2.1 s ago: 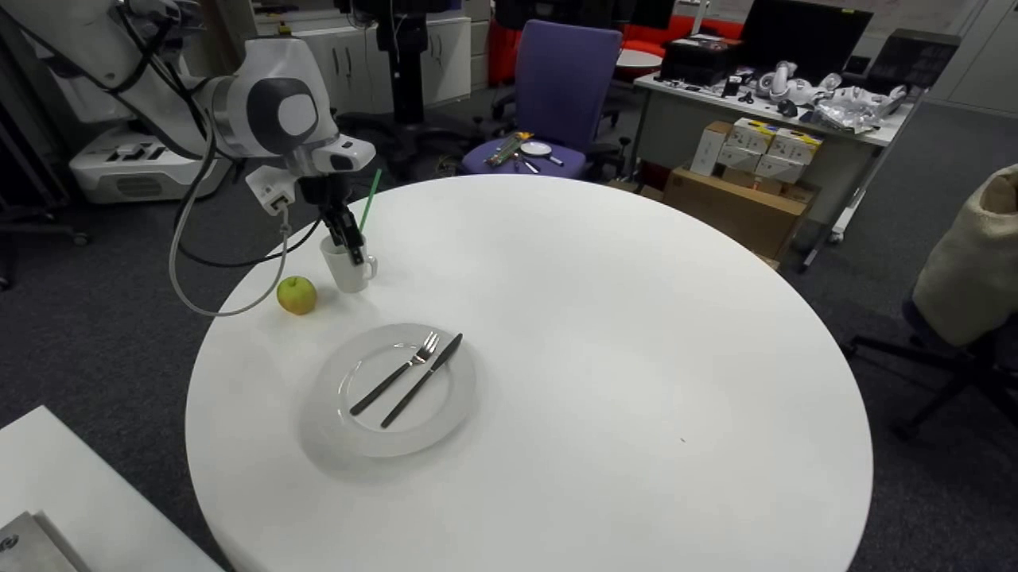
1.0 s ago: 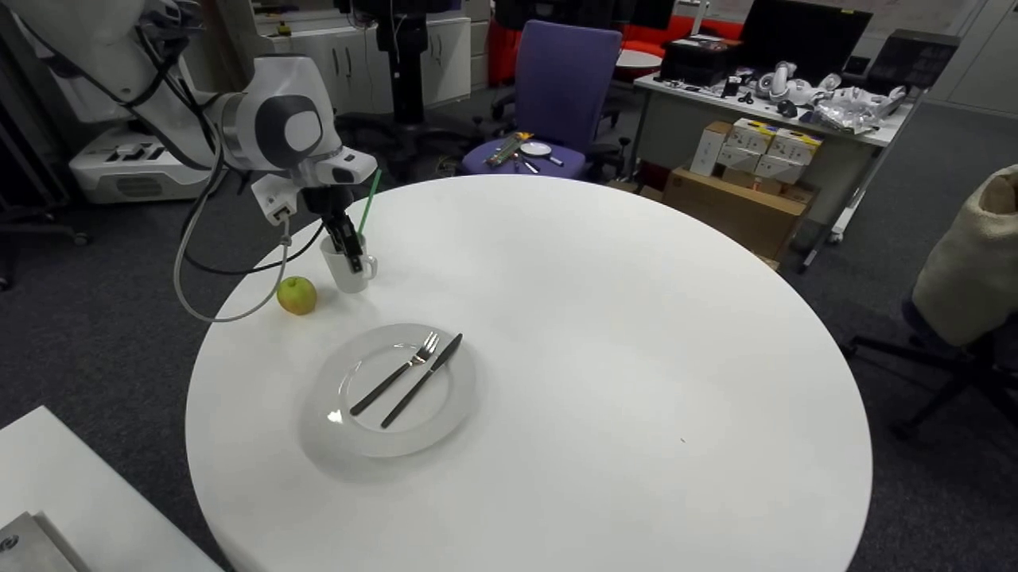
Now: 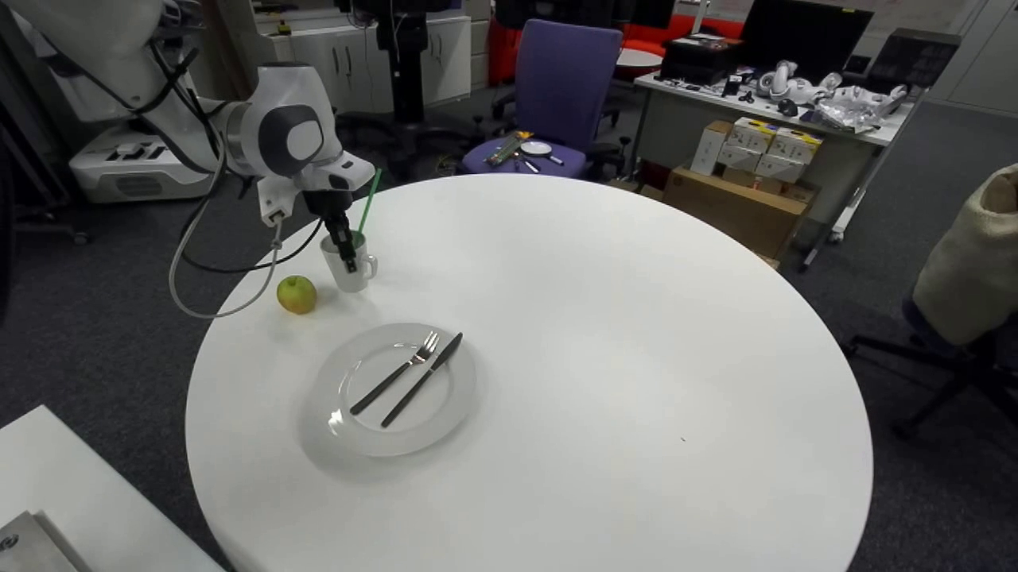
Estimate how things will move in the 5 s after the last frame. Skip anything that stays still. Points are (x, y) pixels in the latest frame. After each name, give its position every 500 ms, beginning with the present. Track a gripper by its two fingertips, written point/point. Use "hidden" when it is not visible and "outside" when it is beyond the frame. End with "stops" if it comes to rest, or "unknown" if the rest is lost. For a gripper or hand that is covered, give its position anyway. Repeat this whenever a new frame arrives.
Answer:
white mug: (348, 264) (348, 264) (350, 261) (354, 250) (388, 248) (420, 253) (445, 273) (470, 291) (495, 305) (520, 319) (536, 328)
green straw: (366, 214) (366, 214) (367, 211) (369, 201) (401, 196) (432, 199) (458, 218) (476, 230) hidden hidden hidden
gripper: (354, 270)/(346, 250) (355, 269)/(352, 262) (354, 261)/(353, 259) (357, 251)/(356, 248) (391, 230)/(390, 228) (428, 256)/(426, 253) (459, 270)/(457, 268) (475, 297)/(474, 294) (505, 325)/(503, 321) (529, 330)/(527, 326) (549, 337)/(546, 333)

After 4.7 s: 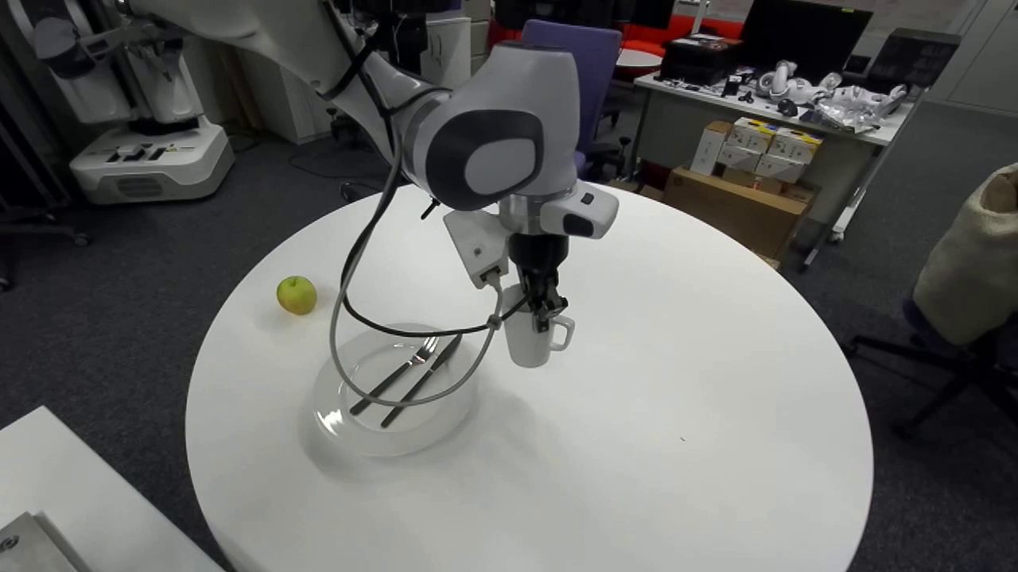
white mug: (531, 326) (538, 332) (538, 340) (534, 337) (530, 342) stops
gripper: (543, 331)/(541, 328) (550, 344)/(547, 340) (548, 352)/(546, 348) (545, 349)/(543, 344) (540, 355)/(538, 350) (538, 356)/(536, 351) (536, 360)/(534, 355) (535, 360)/(533, 356) (541, 367)/(531, 342) (561, 349)/(544, 311) (542, 322)/(519, 286)

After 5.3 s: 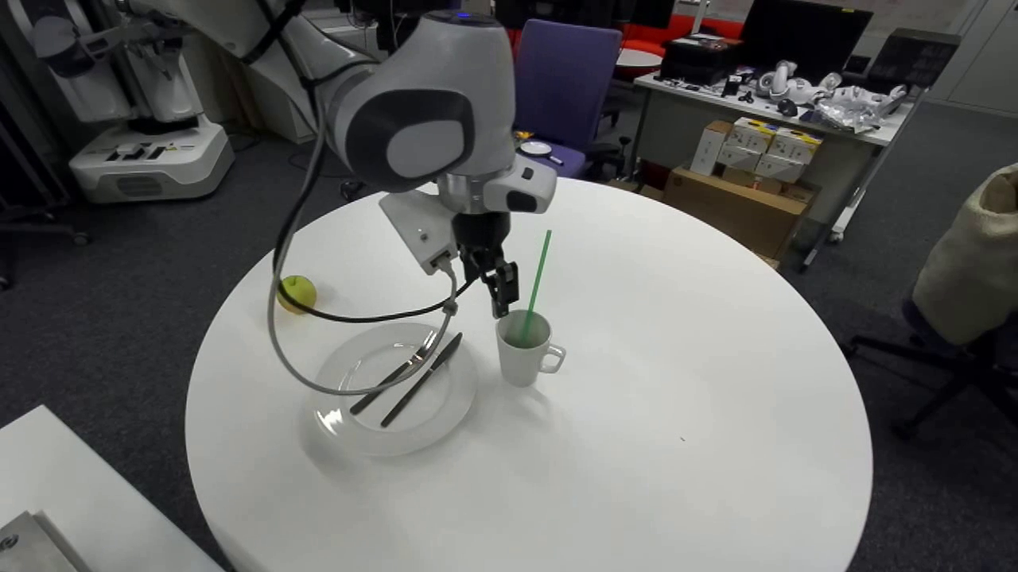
gripper: (503, 315)/(475, 283) (452, 307)/(416, 281) (404, 307)/(363, 283) (385, 319)/(343, 293) (385, 320)/(343, 294) (385, 320)/(343, 294) (420, 294)/(376, 272) (418, 279)/(372, 266) (401, 281)/(354, 274) (398, 284)/(352, 276) (350, 286)/(310, 277)

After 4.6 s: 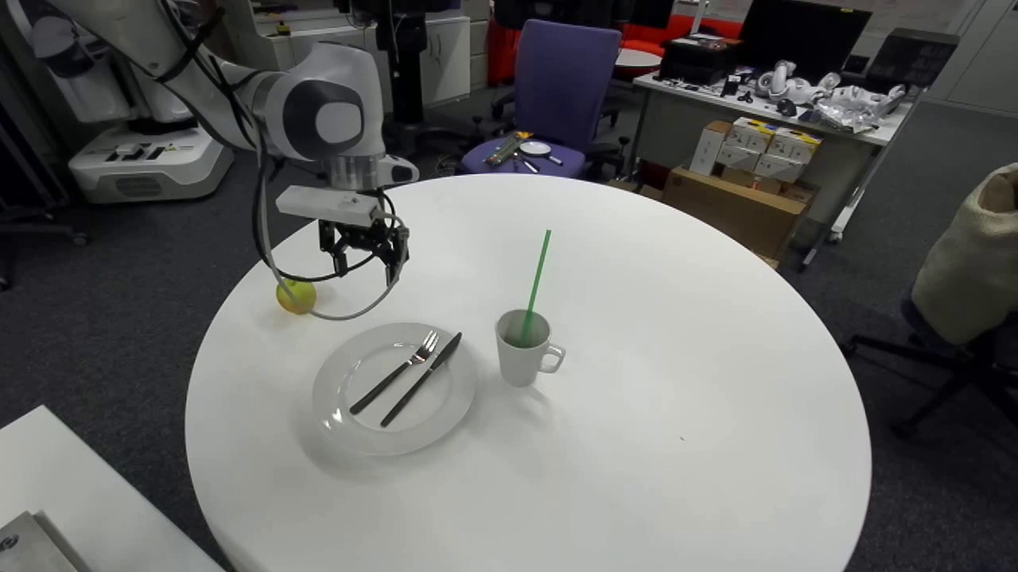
gripper: (391, 285)/(346, 276) (343, 287)/(305, 278) (330, 291)/(297, 278) (325, 287)/(293, 273) (324, 287)/(292, 272) (326, 290)/(294, 275) (329, 287)/(297, 271) (326, 281)/(294, 265) (319, 287)/(285, 272) (322, 292)/(288, 278) (321, 295)/(288, 281)

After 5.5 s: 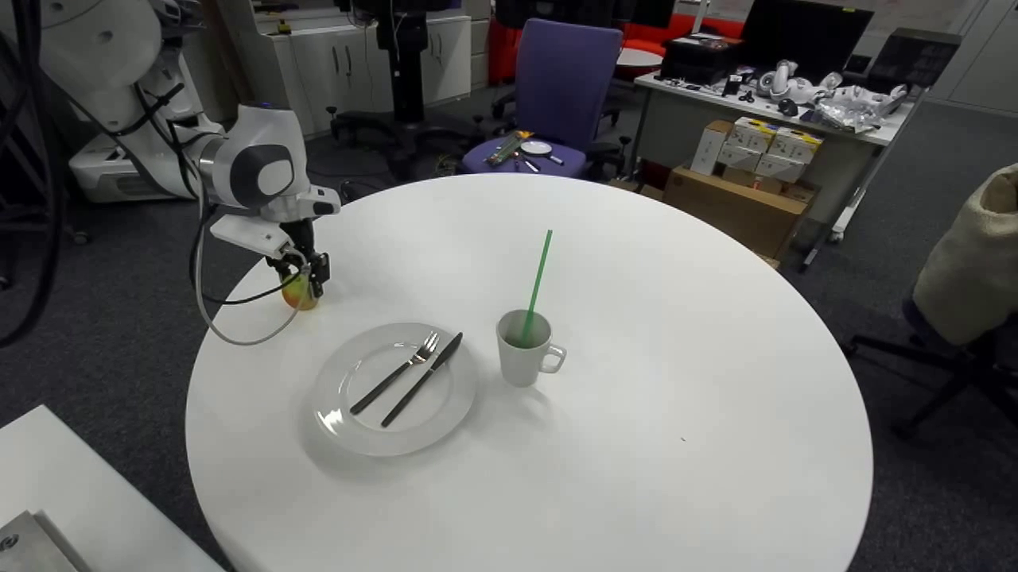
green-red apple: (301, 291) (299, 290) (303, 291) (325, 304) (346, 317) (374, 356) (409, 424) (459, 443) (491, 386) (498, 403) (499, 409)
gripper: (317, 297)/(291, 287) (316, 296)/(288, 287) (318, 293)/(291, 285) (337, 291)/(310, 280) (362, 310)/(336, 297) (391, 368)/(365, 347) (431, 452)/(406, 418) (483, 455)/(448, 428) (517, 394)/(475, 382) (517, 415)/(477, 397) (542, 429)/(501, 408)

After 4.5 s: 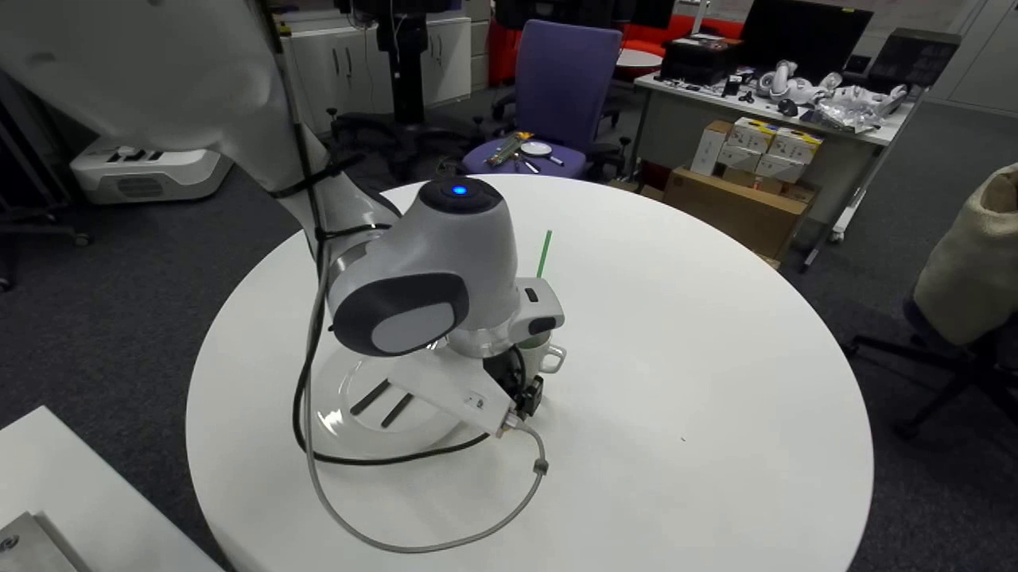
gripper: (518, 417)/(478, 399) (542, 428)/(501, 408) (528, 427)/(488, 406) (524, 429)/(484, 408) (526, 429)/(478, 405) (534, 411)/(491, 391) (552, 373)/(493, 355) (538, 367)/(488, 353) (502, 383)/(469, 373) (510, 391)/(454, 378) (521, 388)/(464, 380)

